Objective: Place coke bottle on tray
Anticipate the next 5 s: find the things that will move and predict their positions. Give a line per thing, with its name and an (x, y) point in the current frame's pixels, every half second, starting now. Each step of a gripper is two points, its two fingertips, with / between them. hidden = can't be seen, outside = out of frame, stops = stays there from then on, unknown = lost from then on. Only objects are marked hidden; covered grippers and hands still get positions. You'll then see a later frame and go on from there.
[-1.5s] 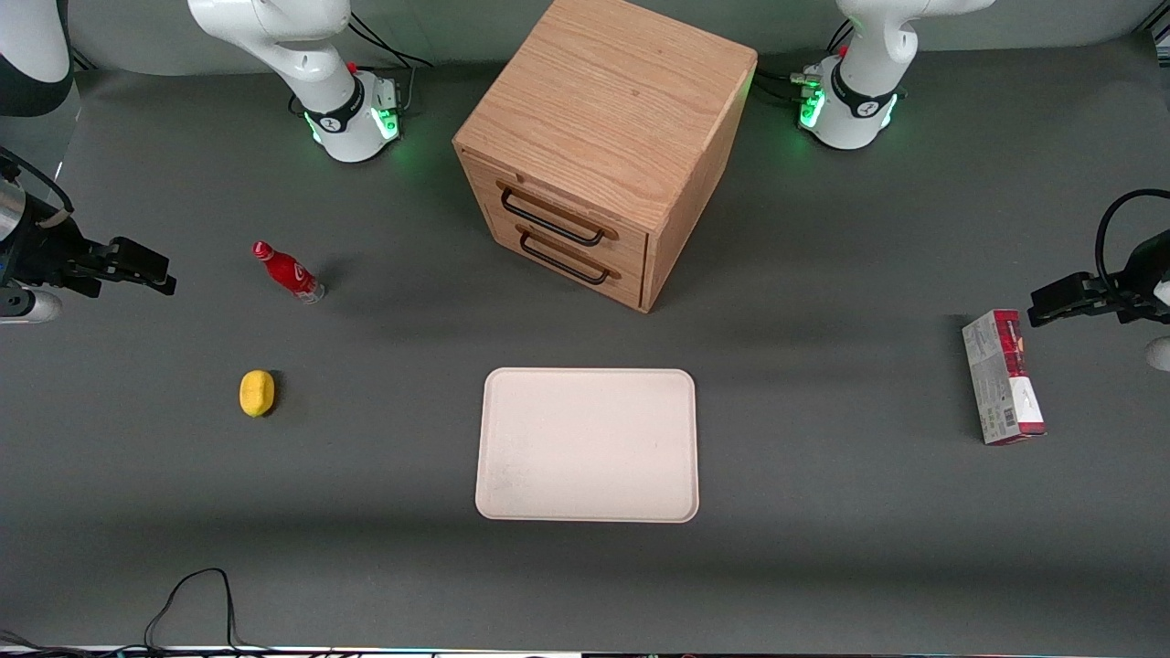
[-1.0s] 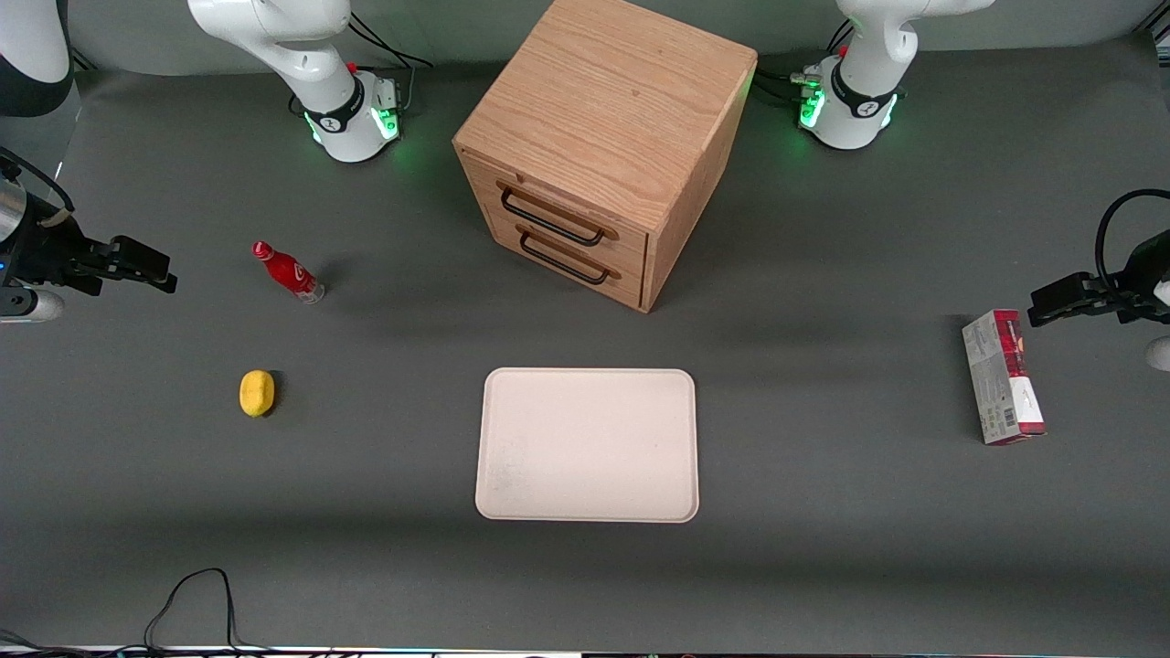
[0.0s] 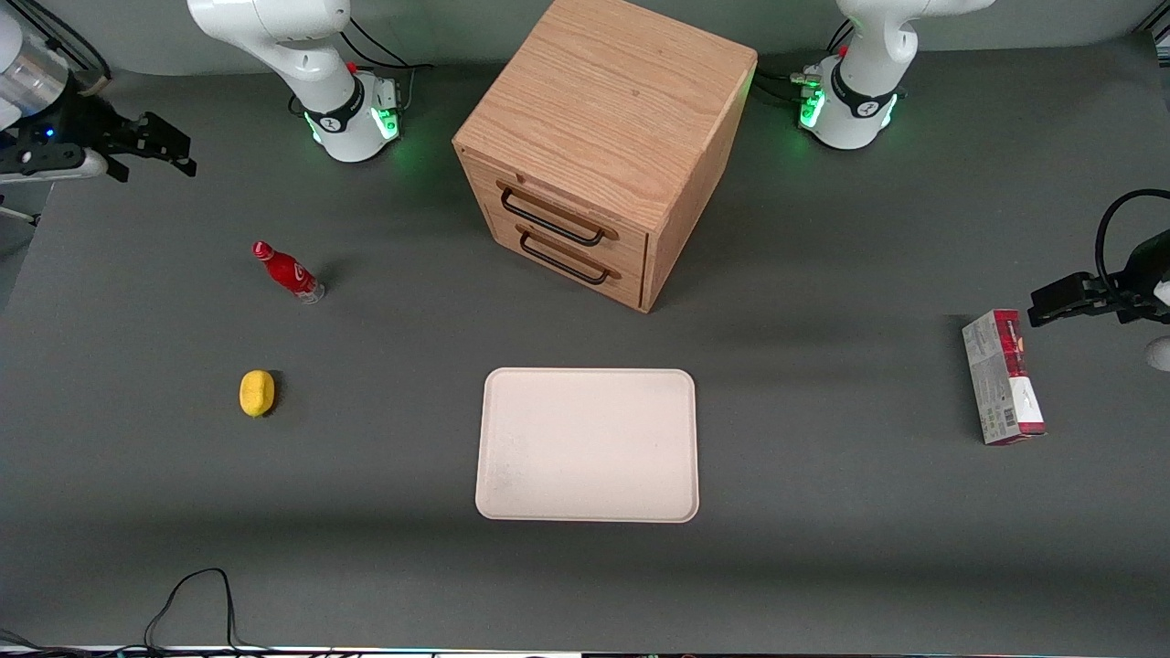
red coke bottle: (289, 272) (289, 272) (289, 272) (289, 272) (289, 272) (289, 272) (289, 271) (252, 251) (164, 208) (187, 227) (296, 282)
gripper: (129, 177)/(192, 172) (155, 188)/(214, 183) (195, 231)/(248, 227) (226, 247)/(275, 243) (238, 255)/(286, 251) (243, 258)/(287, 254) (260, 259)/(276, 258) (231, 244)/(248, 243) (113, 182)/(135, 179) (84, 216)/(110, 212) (207, 324)/(233, 315)

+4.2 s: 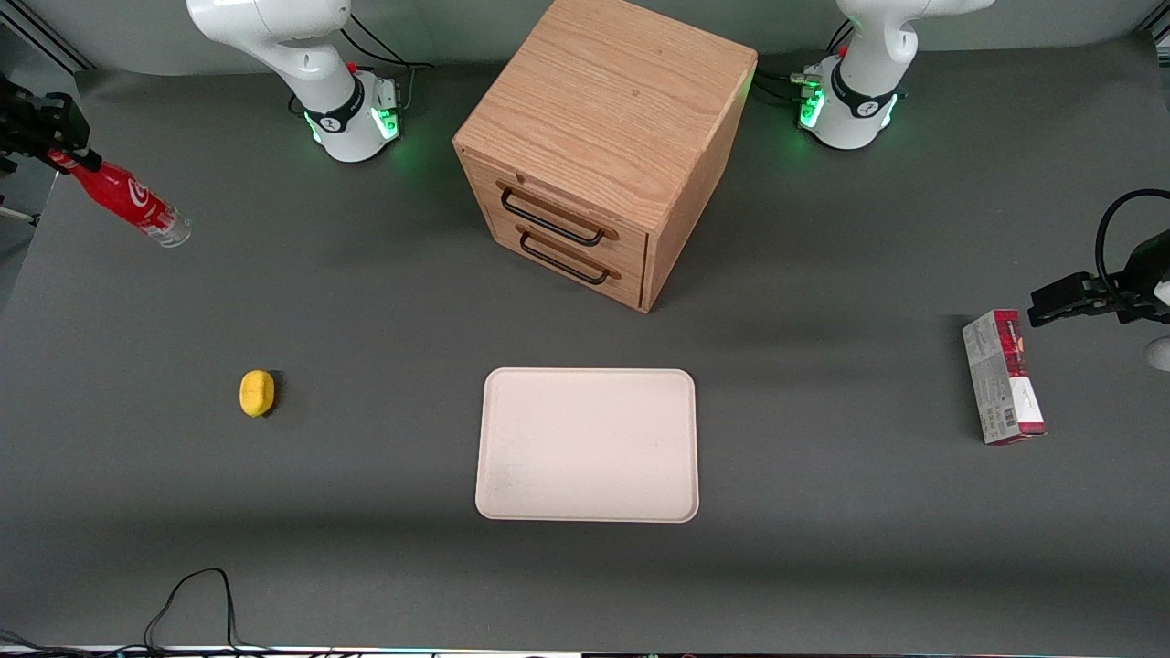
red coke bottle: (128, 197) (238, 252) (347, 308) (444, 366) (478, 430) (493, 460) (497, 467) stops
gripper: (76, 169)/(100, 167) (118, 268)/(145, 262) (296, 344)/(321, 333) (422, 347)/(444, 333) (454, 435)/(473, 424) (476, 455)/(493, 445) (480, 460)/(497, 450) (458, 471)/(509, 440) (380, 401)/(448, 364) (207, 344)/(289, 320) (72, 308)/(146, 297)

